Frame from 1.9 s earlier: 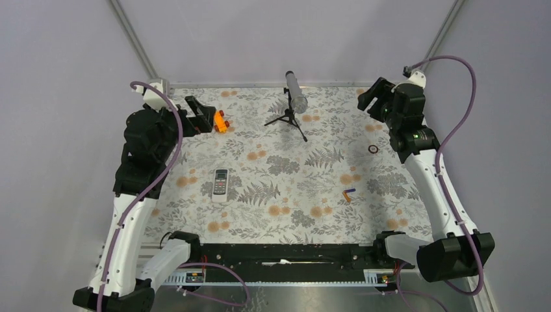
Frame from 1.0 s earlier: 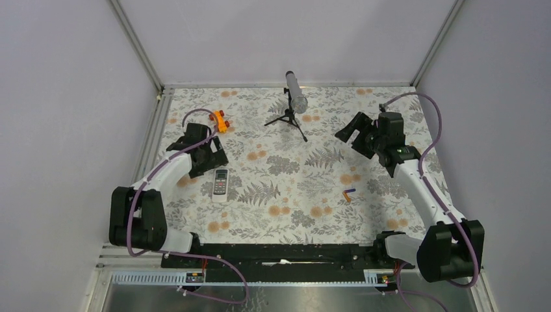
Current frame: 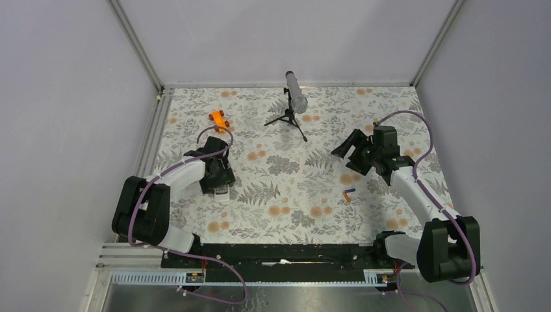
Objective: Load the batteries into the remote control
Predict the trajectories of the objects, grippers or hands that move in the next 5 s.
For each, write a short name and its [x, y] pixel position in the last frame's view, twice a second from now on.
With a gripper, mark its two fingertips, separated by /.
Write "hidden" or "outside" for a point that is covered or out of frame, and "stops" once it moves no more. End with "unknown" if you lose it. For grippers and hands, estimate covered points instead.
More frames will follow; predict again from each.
white remote control: [221, 184] [223, 185] [237, 167] [260, 138] [268, 135] [270, 136] [269, 143] [269, 160] [266, 161] [264, 161] [254, 140]
robot's left gripper: [215, 191]/[231, 185] [217, 187]/[230, 183] [233, 171]/[245, 165] [259, 143]/[266, 136] [269, 139]/[272, 134] [270, 143]/[273, 137] [258, 141]/[271, 134] [251, 147]/[268, 141] [259, 151]/[268, 147] [265, 151]/[268, 149] [249, 134]/[251, 133]
robot's right gripper: [332, 152]/[346, 164] [331, 155]/[345, 166] [317, 158]/[329, 166] [279, 158]/[288, 158] [263, 153]/[267, 154] [265, 153]/[267, 153] [264, 162]/[272, 158] [264, 168]/[276, 162] [264, 169]/[276, 162] [261, 170]/[274, 162] [267, 154]/[283, 148]

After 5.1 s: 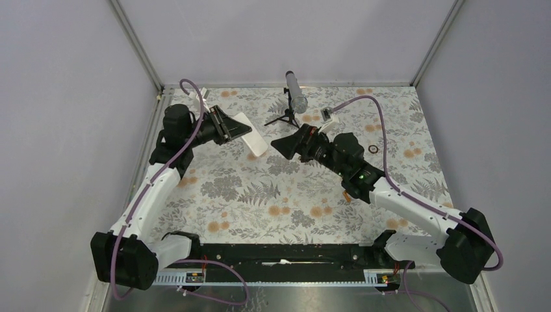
white remote control: [251, 134] [251, 130] [251, 129] [252, 127] [253, 125] [251, 122] [250, 125] [252, 127] [252, 130] stops
white battery cover: [259, 147] [261, 144] [262, 144] [263, 141] [264, 139] [263, 135] [262, 139] [263, 143] [263, 147] stops
robot's left gripper: [250, 129]/[251, 128] [251, 125]/[252, 123] [252, 124]/[253, 122] [253, 122]/[253, 119] [254, 119]/[253, 117] [250, 116]/[250, 113] [248, 119]/[248, 117] [251, 121]/[252, 120] [251, 123]/[253, 122] [251, 126]/[253, 125] [249, 127]/[251, 127]
robot's right gripper: [272, 142]/[286, 143] [262, 143]/[269, 147] [258, 137]/[262, 143] [258, 134]/[259, 135] [260, 133]/[261, 134] [258, 129]/[261, 133] [258, 133]/[261, 138] [263, 137]/[266, 144] [265, 139]/[266, 144] [265, 143]/[266, 147] [265, 146]/[266, 148]

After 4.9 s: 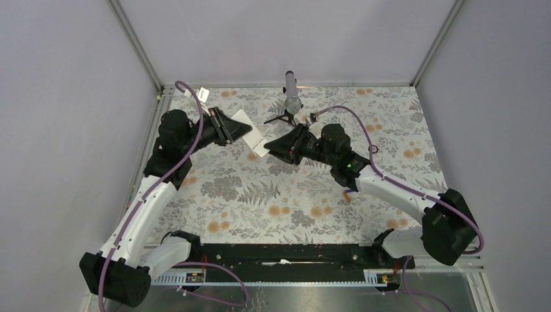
white remote control: [250, 133] [247, 134] [242, 134] [243, 134] [243, 134] [248, 131] [258, 134] [261, 138] [261, 140] [262, 143] [262, 149]
white battery cover: [262, 149] [262, 152] [288, 153] [300, 175] [299, 186] [302, 188] stops
robot's left gripper: [249, 127]/[251, 126] [247, 128]/[249, 128] [241, 128]/[244, 128] [241, 130]/[244, 129] [242, 130]/[245, 129] [245, 128]/[247, 127] [257, 128]/[259, 127] [262, 131]/[262, 131] [266, 138]/[266, 138] [268, 144]/[268, 144] [268, 149]/[268, 150]
robot's right gripper: [265, 145]/[266, 148] [264, 146]/[264, 146] [287, 144]/[287, 144] [303, 173]/[303, 173] [297, 181]/[298, 181] [300, 171]/[314, 177] [280, 148]/[287, 149] [271, 150]/[271, 149] [271, 151]/[272, 150] [273, 155]/[274, 154] [273, 159]/[274, 158]

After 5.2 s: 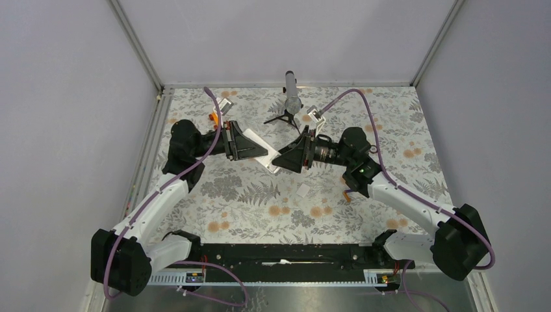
white remote control: [263, 151] [257, 149] [253, 147] [251, 147] [250, 146] [250, 146] [250, 145] [250, 145] [248, 142] [245, 136] [243, 136]
blue and purple battery: [350, 190] [350, 190] [350, 190] [350, 190] hidden hidden [349, 190] [348, 189] [341, 179] [314, 151] [276, 128]
robot's left gripper: [268, 150]/[268, 151] [259, 146]/[260, 147] [257, 146]/[258, 146] [255, 146]/[256, 146] [255, 146]/[256, 146] [255, 145]/[256, 145] [255, 145]/[256, 145] [255, 145]/[256, 145] [254, 139]/[256, 140] [251, 133]/[252, 133] [247, 133]/[246, 132]
robot's right gripper: [272, 160]/[275, 154] [294, 154]/[305, 150] [339, 171]/[348, 174] [337, 192]/[353, 199] [336, 193]/[353, 200] [341, 187]/[354, 197] [345, 185]/[354, 194] [351, 187]/[352, 188] [350, 172]/[351, 174] [316, 144]/[317, 144] [266, 122]/[268, 122]

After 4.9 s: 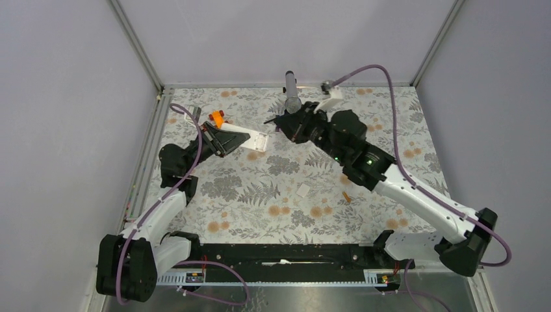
white remote control: [244, 137] [237, 130] [235, 128] [234, 127] stops
robot's left gripper: [249, 134]/[249, 133] [242, 126]/[241, 125] [241, 123]/[239, 122] [239, 122]/[238, 121] stops
robot's right gripper: [276, 119]/[277, 119] [254, 118]/[255, 118] [251, 119]/[253, 119] [247, 117]/[249, 117] [247, 117]/[249, 116] [247, 118]/[249, 118] [244, 117]/[248, 117] [246, 116]/[250, 116] [246, 115]/[250, 115] [245, 114]/[251, 114] [244, 107]/[264, 109]

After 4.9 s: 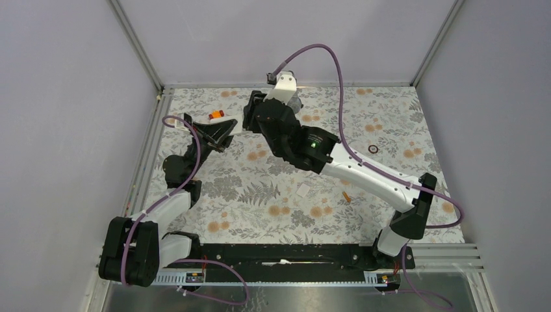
robot's right gripper: [245, 107]/[258, 108] [254, 103]/[274, 114] [244, 113]/[257, 124] [245, 115]/[253, 122] [243, 115]/[251, 122] [243, 116]/[248, 121] [242, 114]/[247, 118] [242, 111]/[246, 114] [243, 112]/[246, 114] [245, 114]/[248, 116] [241, 115]/[252, 120]

